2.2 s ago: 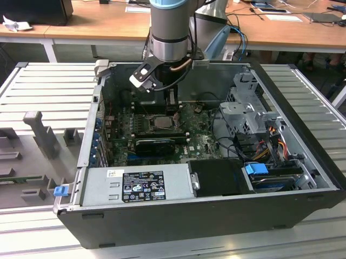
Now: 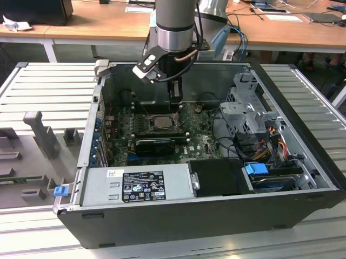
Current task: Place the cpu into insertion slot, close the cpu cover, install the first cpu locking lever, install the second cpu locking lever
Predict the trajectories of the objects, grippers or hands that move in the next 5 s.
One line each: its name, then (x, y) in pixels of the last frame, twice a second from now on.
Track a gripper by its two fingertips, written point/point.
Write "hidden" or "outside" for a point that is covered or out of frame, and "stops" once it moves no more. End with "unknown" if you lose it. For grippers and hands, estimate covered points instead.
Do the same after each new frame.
gripper: (174, 110)/(174, 110) (174, 108)/(174, 108) (175, 106)/(175, 106) (177, 106)/(177, 106) (181, 106)/(181, 106) (185, 106)/(185, 106) (188, 106)/(188, 105) (192, 105)/(191, 105) (195, 105)/(195, 105) stops

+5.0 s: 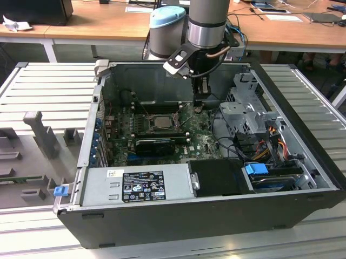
gripper: (197, 107)/(197, 107) (201, 108)/(201, 108) (201, 111)/(201, 111) (198, 111)/(198, 111) (195, 111)/(195, 111) (193, 111)/(193, 111) (192, 111)/(192, 111) (191, 111)/(191, 111) stops

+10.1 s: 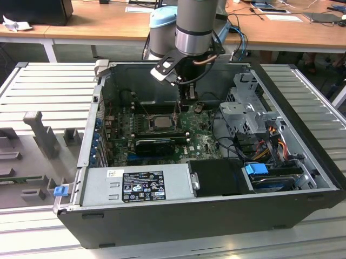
metal CPU socket cover: (176, 112) (176, 112) (175, 112) (174, 112) (171, 115) (167, 118) (164, 121) stops
gripper: (184, 112)/(184, 111) (183, 112)/(183, 111) (183, 112)/(183, 111) (182, 112)/(182, 112) (181, 112)/(181, 112) (181, 112)/(181, 112) (180, 112)/(180, 112) (180, 113)/(180, 113) (179, 114)/(179, 113) (176, 115)/(176, 115) (172, 116)/(172, 116)

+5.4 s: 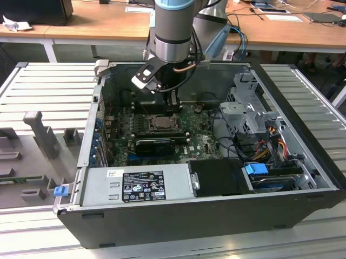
gripper: (168, 117)/(168, 116) (165, 117)/(165, 117) (164, 117)/(164, 117) (164, 116)/(164, 116) (164, 114)/(164, 114) (164, 112)/(164, 112) (164, 110)/(164, 110) (164, 105)/(164, 105) (164, 100)/(164, 100) stops

